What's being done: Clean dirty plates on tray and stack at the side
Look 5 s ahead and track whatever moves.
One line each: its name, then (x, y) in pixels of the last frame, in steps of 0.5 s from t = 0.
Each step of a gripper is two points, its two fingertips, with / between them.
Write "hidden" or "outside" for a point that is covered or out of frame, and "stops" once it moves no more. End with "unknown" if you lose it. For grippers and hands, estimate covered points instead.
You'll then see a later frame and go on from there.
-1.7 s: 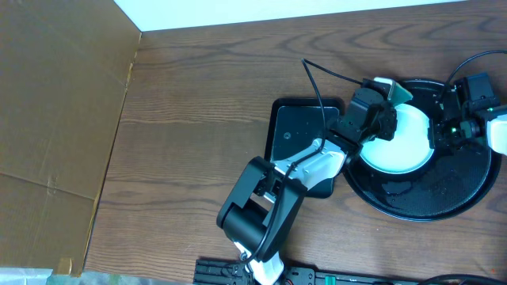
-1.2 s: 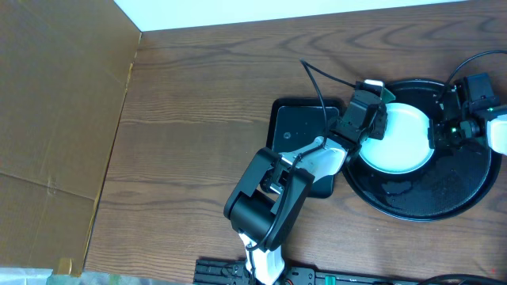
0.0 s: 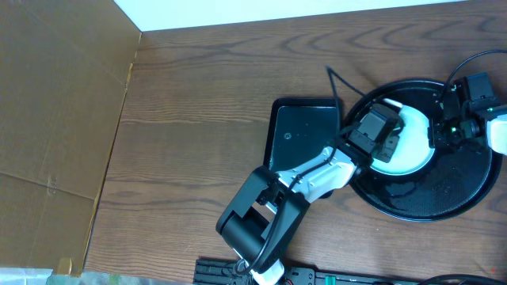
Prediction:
pale green plate: (397, 140) (397, 139) (397, 139) (397, 139) (397, 140) (397, 143) (397, 147) (396, 146) (397, 142) (418, 120) (426, 107)
green and yellow sponge: (390, 127) (379, 122) (379, 117) (379, 117) (381, 120) (393, 134) (398, 138) (372, 113) (349, 85) hidden hidden
left gripper: (383, 122)/(396, 132) (373, 119)/(387, 127) (372, 115)/(386, 122) (372, 114)/(386, 122) (375, 117)/(388, 126) (387, 129)/(400, 140) (391, 132)/(404, 144) (365, 111)/(379, 120) (328, 99)/(344, 104) (300, 118)/(315, 122) (299, 123)/(314, 128)
right gripper: (428, 133)/(433, 138) (428, 133)/(433, 138) (428, 133)/(433, 138) (428, 133)/(433, 138) (428, 133)/(433, 138) (427, 133)/(433, 138) (427, 133)/(433, 138) (427, 134)/(433, 139) (428, 132)/(434, 136) (430, 120)/(438, 118) (436, 98)/(444, 95)

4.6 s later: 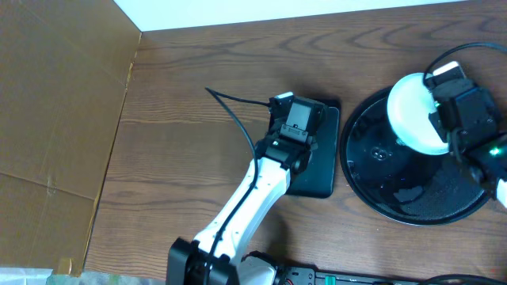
pale green plate: (423, 114) (427, 105) (433, 100) (436, 111) (433, 118) (453, 99) hidden hidden hidden hidden hidden
left gripper: (299, 118)/(314, 122) (299, 124)/(314, 129) (298, 124)/(314, 129) (290, 126)/(312, 133) (283, 132)/(311, 140) stops
right gripper: (430, 117)/(439, 113) (438, 93)/(445, 90) (445, 83)/(452, 80) (448, 94)/(456, 91) (442, 110)/(451, 105) (478, 100)/(483, 101) outside outside outside outside outside

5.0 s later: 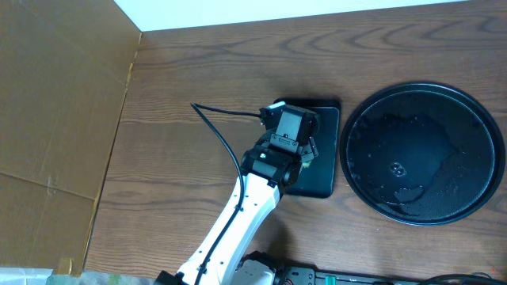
left gripper: (283, 132)/(311, 141) (283, 132)/(311, 141) (283, 132)/(311, 141) (283, 132)/(311, 141) (283, 132)/(311, 141) (283, 132)/(311, 141) (283, 132)/(311, 141) (283, 132)/(311, 141) (281, 132)/(312, 141) (280, 132)/(313, 142) (266, 142)/(300, 149)

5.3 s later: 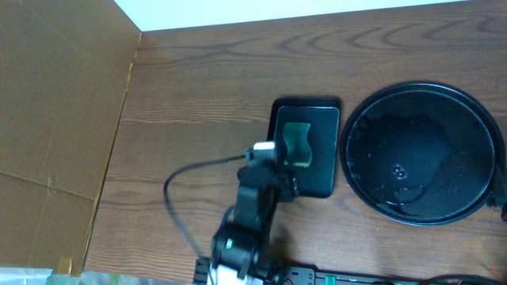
left gripper: (253, 151)/(288, 157) (237, 170)/(273, 169) (239, 165)/(273, 163) (240, 161)/(274, 162) stops

